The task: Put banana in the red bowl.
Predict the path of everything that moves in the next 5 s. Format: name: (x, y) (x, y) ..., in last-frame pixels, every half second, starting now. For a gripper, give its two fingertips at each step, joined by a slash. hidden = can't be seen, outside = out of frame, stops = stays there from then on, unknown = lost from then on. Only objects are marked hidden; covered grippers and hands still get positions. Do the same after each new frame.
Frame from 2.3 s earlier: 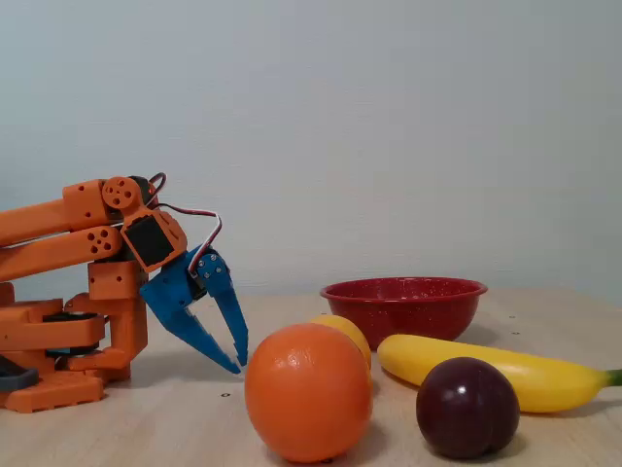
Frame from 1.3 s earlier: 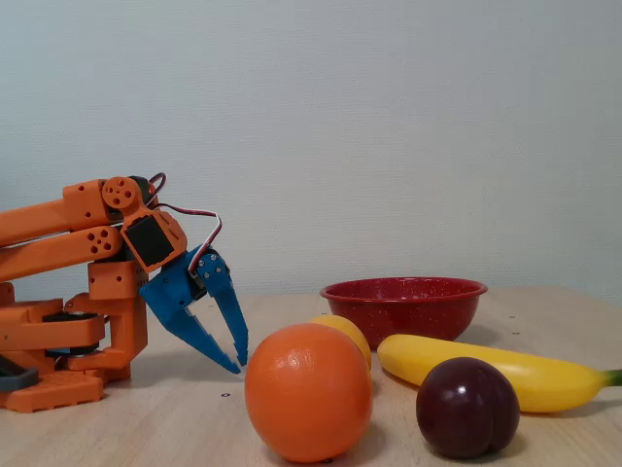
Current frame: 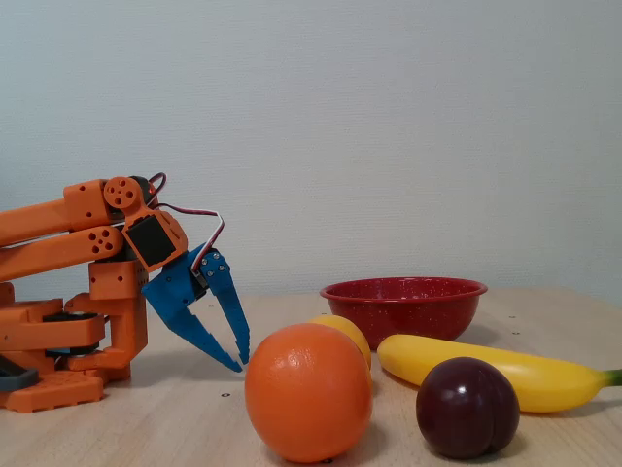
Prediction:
gripper: (229, 383)/(229, 383) (227, 345)/(227, 345) (247, 295)/(247, 295) (290, 269)/(290, 269) (344, 260)/(344, 260) (367, 291)/(375, 289) (399, 320)/(412, 316) (392, 344)/(436, 333) (400, 362)/(447, 344) (423, 378)/(466, 355) (424, 393)/(477, 371)

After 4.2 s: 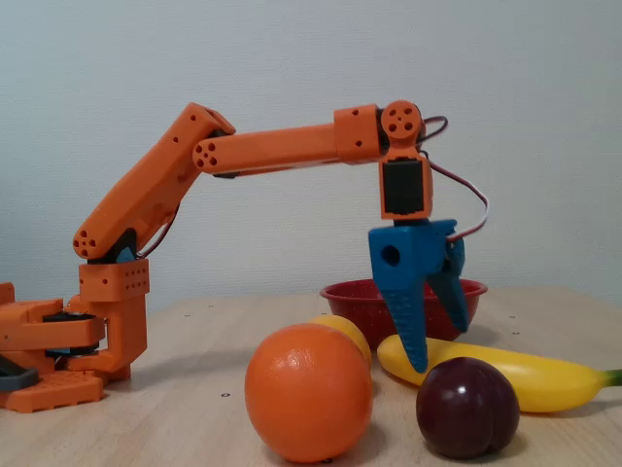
yellow banana: (499, 374) (499, 374) (499, 374) (499, 374) (502, 373) (502, 372) (500, 371) (498, 371) (494, 372) (498, 361) (514, 355)
gripper: (416, 368)/(461, 347) (426, 388)/(468, 364) (423, 393)/(482, 372) (432, 404)/(490, 382) (443, 409)/(490, 388) (446, 412)/(476, 397) (447, 412)/(472, 398) (448, 408)/(475, 394) (440, 399)/(469, 386) (445, 389)/(475, 375) (470, 386)/(499, 369)

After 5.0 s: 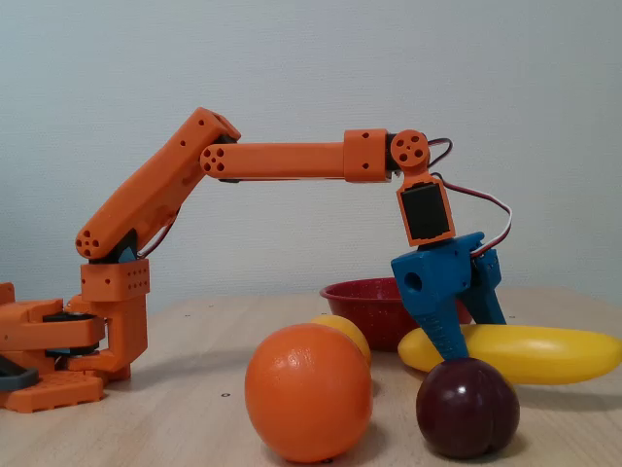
yellow banana: (516, 354) (510, 286) (500, 220) (448, 182) (391, 155) (349, 160) (361, 171) (380, 214) (393, 230) (404, 246) (406, 265)
gripper: (472, 385)/(500, 369) (478, 363)/(508, 345) (458, 269)/(487, 250) (408, 235)/(440, 216) (353, 207)/(388, 186) (300, 208)/(339, 189) (333, 226)/(364, 209) (354, 222)/(376, 206) (375, 236)/(393, 222) (378, 270)/(395, 258) (381, 286)/(397, 275)

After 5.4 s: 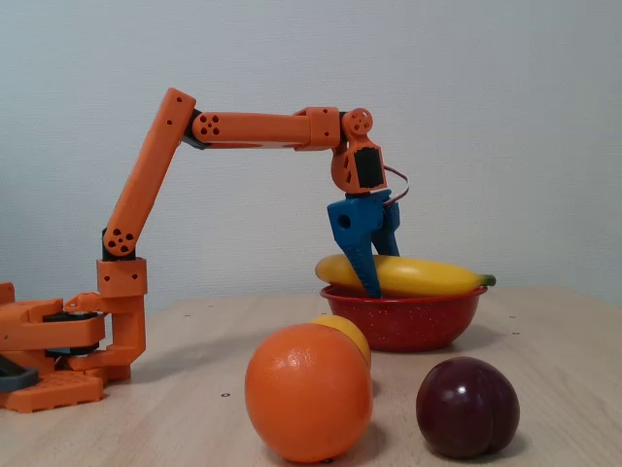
yellow banana: (404, 276) (393, 286) stops
gripper: (376, 299)/(394, 289) (385, 298)/(414, 280) (404, 289)/(419, 277) (412, 241)/(412, 241) (389, 196)/(389, 196) (323, 209)/(323, 209) (281, 256)/(281, 256) (251, 333)/(251, 333) (246, 370)/(246, 370) (242, 382)/(242, 382) (242, 382)/(242, 382)

